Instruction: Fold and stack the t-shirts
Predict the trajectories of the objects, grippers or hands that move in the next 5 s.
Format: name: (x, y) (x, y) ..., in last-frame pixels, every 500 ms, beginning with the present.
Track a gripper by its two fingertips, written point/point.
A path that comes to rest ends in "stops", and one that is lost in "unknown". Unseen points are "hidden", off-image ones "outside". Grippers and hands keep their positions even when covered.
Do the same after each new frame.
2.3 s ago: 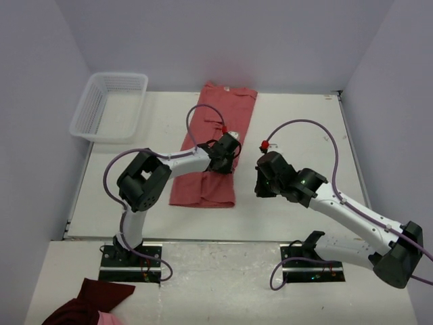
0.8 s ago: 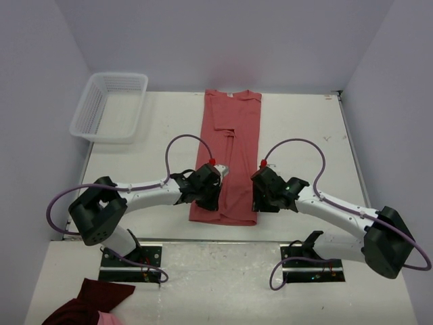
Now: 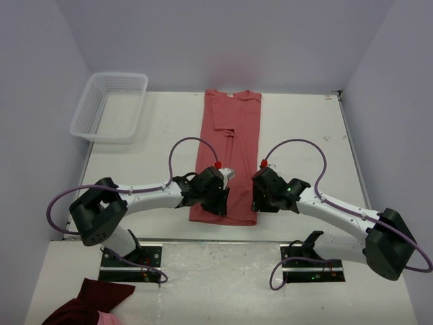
robot's left gripper: (222, 212)/(226, 213) (225, 213)/(228, 214) (231, 212)/(231, 212) (225, 213)/(225, 213) (214, 220)/(214, 220) (213, 221)/(213, 221) (211, 222)/(211, 222) (209, 223)/(209, 223) (206, 226)/(212, 228) (219, 215)/(219, 215) (220, 192)/(220, 192)
robot's right gripper: (252, 208)/(261, 209) (252, 208)/(261, 208) (251, 209)/(259, 209) (251, 209)/(259, 209) (251, 209)/(254, 209) (248, 214)/(248, 214) (243, 213)/(243, 213) (254, 216)/(254, 216) stops

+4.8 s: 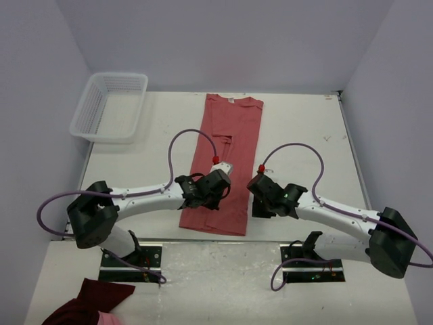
salmon red t-shirt: (224, 166) (224, 166) (232, 158) stops
robot's left gripper: (216, 202)/(216, 202) (225, 194)/(225, 194) (242, 181)/(242, 181) (239, 181)/(239, 181) (237, 181)/(237, 181) (237, 181)/(237, 181) (209, 165)/(229, 173) (195, 209)/(201, 211) (192, 217)/(204, 219) (195, 212)/(204, 213) (200, 213)/(203, 214)
robot's right gripper: (253, 214)/(253, 214) (254, 214)/(254, 214) (259, 213)/(259, 213) (262, 206)/(270, 207) (257, 214)/(264, 216) (257, 213)/(257, 213) stops

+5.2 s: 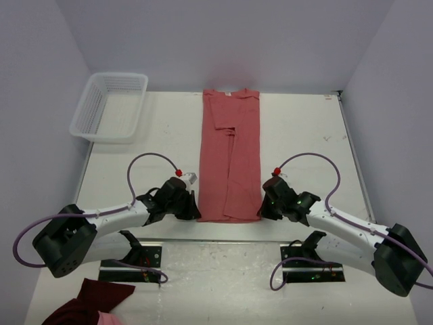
salmon red t-shirt: (231, 157) (227, 161) (226, 170) (225, 171) (225, 164) (225, 156) (225, 149) stops
robot's left gripper: (200, 216)/(200, 216) (193, 218)/(193, 218) (196, 229)/(196, 229) (192, 232)/(192, 232) (199, 193)/(199, 193) (198, 157)/(198, 157) (198, 150)/(198, 150) (192, 138)/(194, 138) (198, 116)/(198, 116) (221, 152)/(221, 152) (230, 140)/(230, 140)
robot's right gripper: (258, 214)/(258, 214) (256, 217)/(256, 217) (255, 231)/(255, 231) (255, 234)/(255, 234) (259, 198)/(259, 198) (254, 161)/(254, 161) (248, 152)/(248, 152) (248, 133)/(260, 133) (263, 129)/(264, 129) (248, 168)/(248, 168) (247, 177)/(247, 177)

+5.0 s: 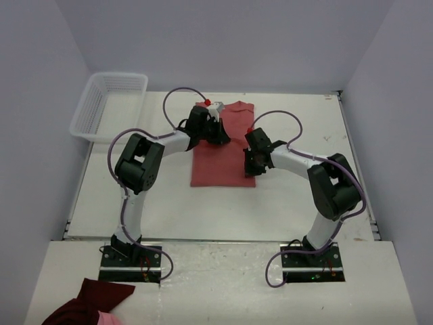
salmon red t-shirt: (224, 146) (223, 146) (223, 148) (223, 148) (223, 148) (222, 151) (221, 161) (221, 170) (223, 175) stops
robot's left gripper: (230, 140)/(230, 140) (228, 142)/(228, 142) (214, 114)/(214, 114) (197, 168)/(197, 168) (197, 173)/(197, 173) (195, 186)/(195, 186) (190, 200)/(190, 200) (186, 211)/(186, 211) stops
robot's right gripper: (246, 175)/(246, 175) (246, 179)/(246, 179) (246, 179)/(246, 179) (246, 179)/(246, 179) (245, 179)/(245, 179) (244, 180)/(244, 180) (242, 192)/(242, 192) (242, 207)/(242, 207) (248, 210)/(250, 210) (251, 223)/(261, 224) (248, 221)/(254, 222)

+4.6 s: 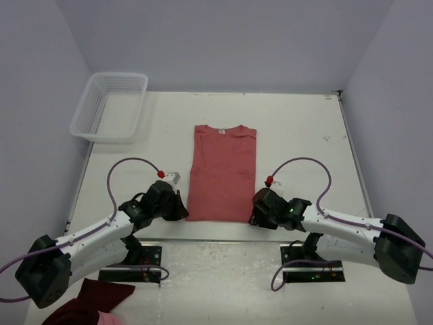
salmon red t-shirt: (223, 175) (223, 175) (223, 175) (223, 175) (224, 175) (222, 178) (221, 186) (221, 181) (220, 172) (219, 166) (220, 161)
robot's left gripper: (188, 213)/(188, 213) (188, 212)/(188, 212) (183, 215)/(188, 214) (186, 216)/(195, 215) (193, 219)/(196, 219) (194, 222)/(194, 222) (195, 224)/(195, 224) (190, 218)/(190, 218) (196, 182)/(196, 182) (192, 159)/(192, 159) (184, 135)/(194, 134)
robot's right gripper: (250, 222)/(259, 224) (250, 221)/(253, 222) (252, 221)/(252, 221) (252, 221)/(252, 221) (253, 222)/(253, 222) (255, 222)/(255, 222) (251, 227)/(251, 227) (257, 222)/(257, 222) (253, 182)/(253, 182) (250, 162)/(250, 162) (248, 137)/(249, 138)

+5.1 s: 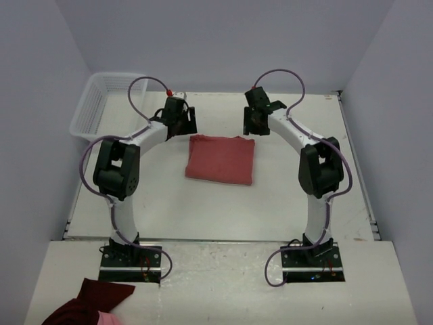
robot's left gripper: (180, 130)/(196, 129) (197, 107)/(197, 107) (219, 133)/(219, 133) (210, 136)/(210, 136) (195, 134)/(195, 134) (195, 120)/(197, 119) (196, 127)/(202, 127) (196, 132)/(201, 132) (192, 135)/(203, 135) (199, 133)/(203, 133) (197, 135)/(202, 135)
robot's right gripper: (248, 134)/(259, 134) (255, 124)/(255, 124) (238, 146)/(238, 146) (243, 148)/(243, 148) (249, 146)/(249, 146) (248, 138)/(252, 138) (247, 137)/(256, 138) (250, 140)/(253, 141) stops

